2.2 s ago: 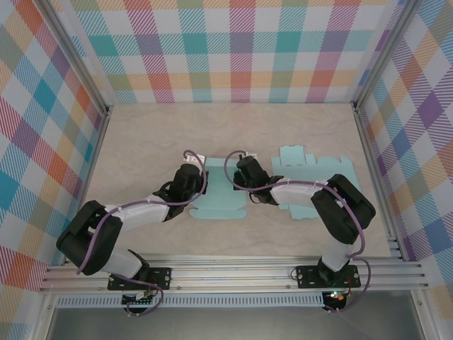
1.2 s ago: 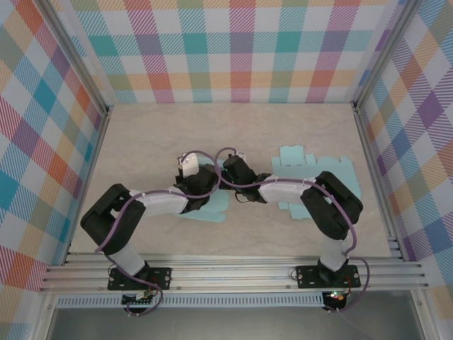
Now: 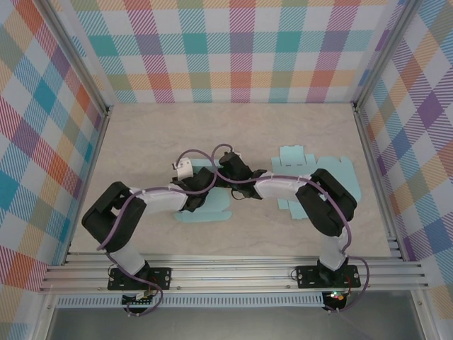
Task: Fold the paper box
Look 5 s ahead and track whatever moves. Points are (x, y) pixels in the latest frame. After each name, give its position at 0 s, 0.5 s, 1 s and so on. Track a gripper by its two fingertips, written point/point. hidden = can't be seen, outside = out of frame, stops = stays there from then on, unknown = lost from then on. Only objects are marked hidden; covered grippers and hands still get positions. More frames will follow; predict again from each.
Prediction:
light blue paper box: (205, 191) (207, 193) (242, 210) (243, 195) (243, 189) (243, 189) (236, 191) (235, 191) (235, 191) (235, 191) (230, 187)
robot's left gripper: (176, 177)/(179, 176) (174, 178)/(192, 171) (165, 178)/(188, 168) (165, 179)/(187, 168) (163, 179)/(185, 167) (151, 182)/(174, 168) (151, 182)/(175, 170) (161, 171)/(182, 163) (185, 171)/(197, 168) (197, 179)/(205, 176) (202, 190)/(210, 187)
robot's right gripper: (220, 176)/(220, 176) (229, 179)/(229, 179) (259, 191)/(259, 190) (257, 186)/(260, 185) (257, 187)/(258, 187) (257, 186)/(258, 185) (246, 184)/(257, 177) (238, 151)/(254, 143) (278, 188)/(289, 188) (256, 208)/(262, 210) (244, 182)/(249, 184)

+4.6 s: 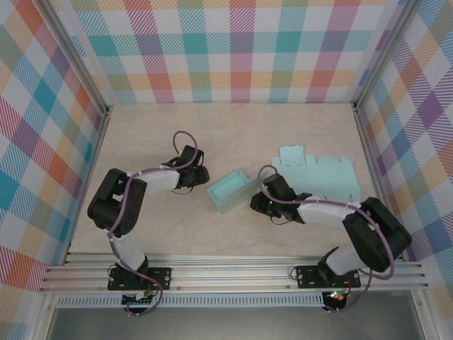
light blue paper box: (235, 191) (229, 186) (234, 176) (234, 176) (234, 176) (234, 176) (232, 174) (231, 167) (231, 158) (228, 153) (224, 153)
robot's left gripper: (197, 179)/(205, 177) (204, 194)/(212, 192) (207, 192)/(219, 189) (185, 148)/(207, 152) (206, 145)/(218, 157) (212, 146)/(220, 156) (217, 148)/(222, 154) (222, 151)/(222, 151) (213, 147)/(213, 147) (206, 147)/(206, 147) (205, 149)/(205, 149)
robot's right gripper: (253, 203)/(259, 205) (242, 175)/(247, 178) (247, 156)/(253, 159) (274, 160)/(287, 162) (260, 176)/(274, 175) (253, 178)/(264, 176) (254, 177)/(257, 176) (259, 171)/(259, 171) (256, 150)/(256, 150) (244, 139)/(244, 139) (239, 141)/(240, 140)

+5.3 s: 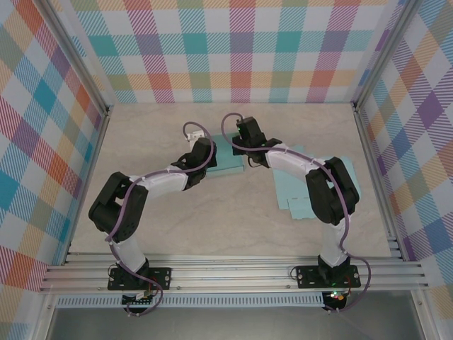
light blue paper box: (224, 154) (223, 157) (222, 161) (222, 162) (222, 163) (222, 163) (222, 163) (222, 163) (222, 164) (220, 164) (218, 165)
robot's left gripper: (205, 151)/(205, 151) (205, 158)/(205, 158) (202, 169)/(205, 169) (195, 173)/(210, 171) (183, 178)/(204, 174) (168, 183)/(191, 177) (167, 155)/(195, 149) (180, 157)/(202, 151) (189, 166)/(208, 160) (194, 170)/(208, 165) (198, 167)/(203, 165)
robot's right gripper: (238, 142)/(239, 142) (238, 149)/(239, 149) (237, 165)/(239, 165) (235, 167)/(243, 165) (236, 172)/(257, 168) (246, 170)/(272, 166) (241, 141)/(268, 140) (232, 149)/(255, 150) (231, 161)/(252, 162) (232, 169)/(251, 171) (235, 168)/(252, 172)

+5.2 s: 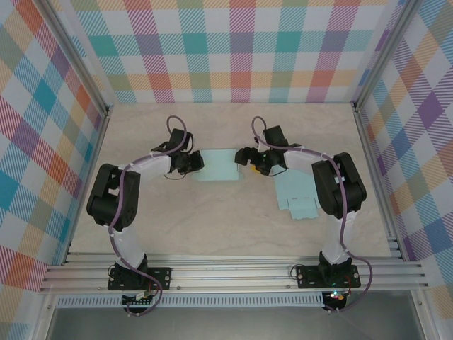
light blue paper box: (217, 165) (217, 163) (217, 161) (224, 167) (231, 173) (235, 179) (233, 186) (231, 188) (227, 191) stops
robot's left gripper: (198, 165)/(200, 165) (198, 162)/(198, 162) (198, 163)/(198, 163) (184, 159)/(202, 155) (202, 174)/(221, 192) (216, 174)/(228, 198) (223, 176)/(229, 198) (224, 183)/(226, 195) (222, 188)/(223, 198) (216, 189)/(219, 198) (216, 183)/(222, 200)
robot's right gripper: (235, 162)/(250, 169) (230, 162)/(242, 169) (226, 159)/(231, 164) (230, 162)/(234, 168) (245, 170)/(247, 178) (246, 177)/(249, 186) (243, 182)/(247, 190) (243, 182)/(247, 191) (247, 181)/(255, 199) (263, 177)/(274, 195) (265, 178)/(278, 195)

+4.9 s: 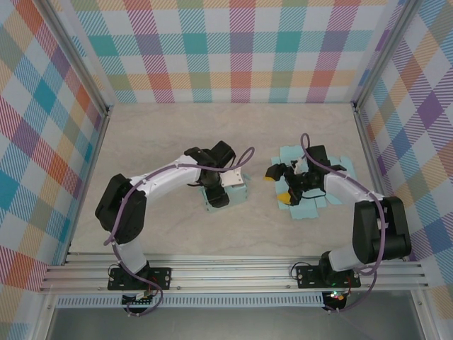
light blue paper box: (226, 192) (226, 192) (226, 192) (226, 190) (225, 191) (225, 190) (226, 186) (227, 181) stops
robot's left gripper: (217, 186)/(222, 201) (215, 159)/(224, 181) (182, 171)/(205, 180) (183, 181)/(206, 184) (190, 183)/(204, 185) (190, 183)/(204, 185) (190, 176)/(205, 180) (194, 177)/(206, 182) (184, 170)/(200, 172) (200, 177)/(212, 177) (200, 180)/(209, 180)
robot's right gripper: (264, 179)/(277, 196) (268, 174)/(284, 187) (254, 170)/(273, 169) (247, 172)/(264, 168) (245, 173)/(261, 169) (243, 179)/(255, 176) (245, 182)/(258, 178) (245, 185)/(258, 181) (245, 174)/(263, 172) (248, 171)/(264, 176) (251, 167)/(260, 171)

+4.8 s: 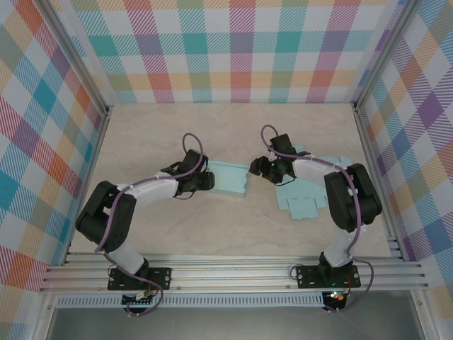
light blue paper box: (227, 179) (227, 179) (227, 179) (227, 178) (226, 174) (225, 169) (225, 169) (224, 169) stops
robot's left gripper: (200, 180)/(209, 180) (200, 180)/(209, 180) (199, 180)/(209, 180) (199, 180)/(209, 180) (200, 180)/(209, 180) (187, 163)/(201, 163) (165, 142)/(184, 146) (180, 147)/(195, 156) (187, 147)/(199, 157) (188, 140)/(198, 150) (193, 147)/(200, 155)
robot's right gripper: (252, 171)/(262, 176) (247, 163)/(253, 166) (249, 165)/(255, 168) (250, 163)/(256, 166) (249, 168)/(251, 169) (249, 159)/(249, 159) (244, 153)/(244, 153) (243, 154)/(243, 154) (242, 154)/(242, 154) stops

